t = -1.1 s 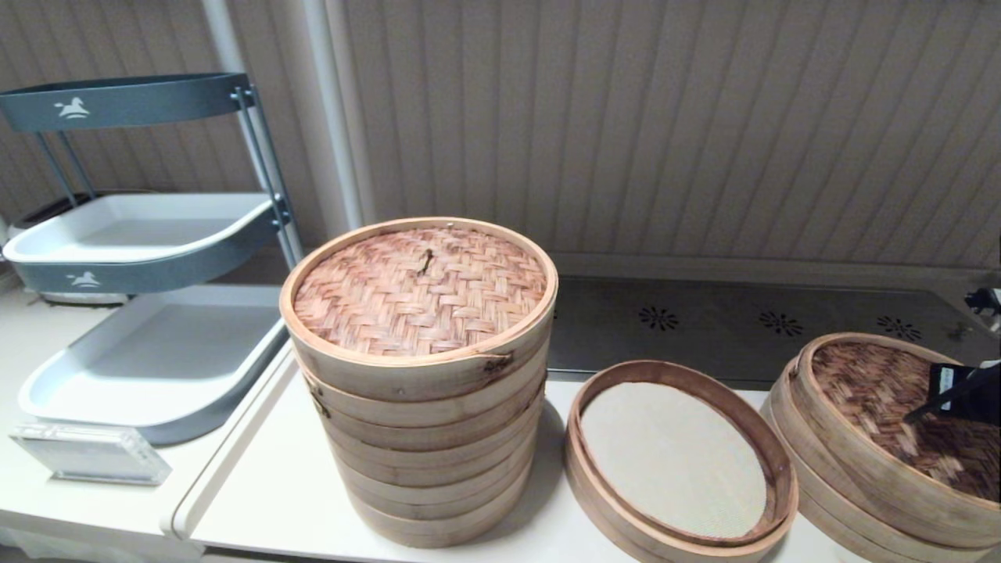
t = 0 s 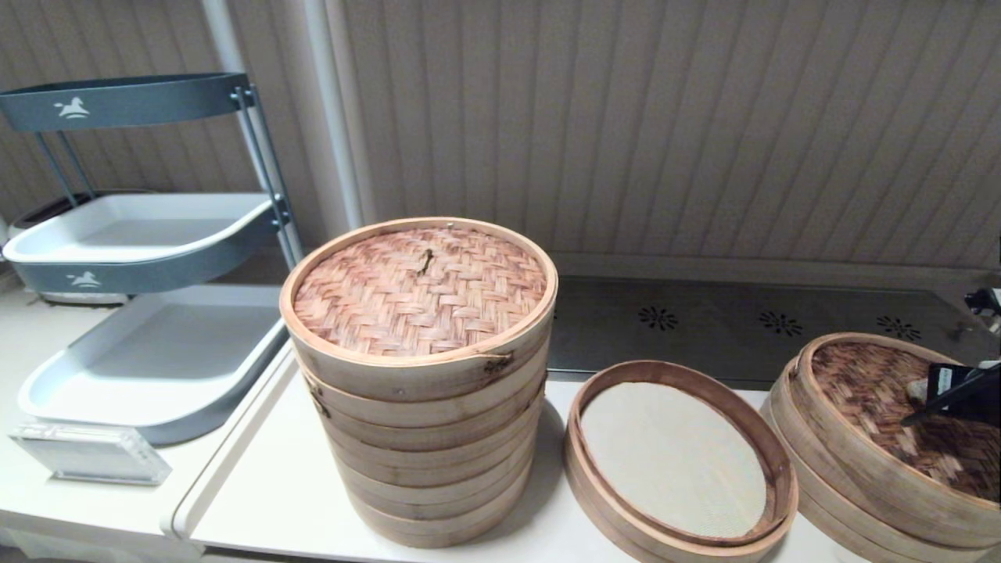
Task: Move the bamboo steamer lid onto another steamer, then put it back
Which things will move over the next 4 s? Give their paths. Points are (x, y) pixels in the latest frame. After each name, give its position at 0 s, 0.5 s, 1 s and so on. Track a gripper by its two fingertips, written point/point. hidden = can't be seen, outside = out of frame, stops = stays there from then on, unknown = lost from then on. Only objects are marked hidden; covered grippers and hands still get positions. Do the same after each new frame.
robot's right gripper: (911, 390)/(963, 398) (918, 365)/outside (979, 385)/outside (999, 460)/outside (934, 529)/(936, 528) outside outside outside outside

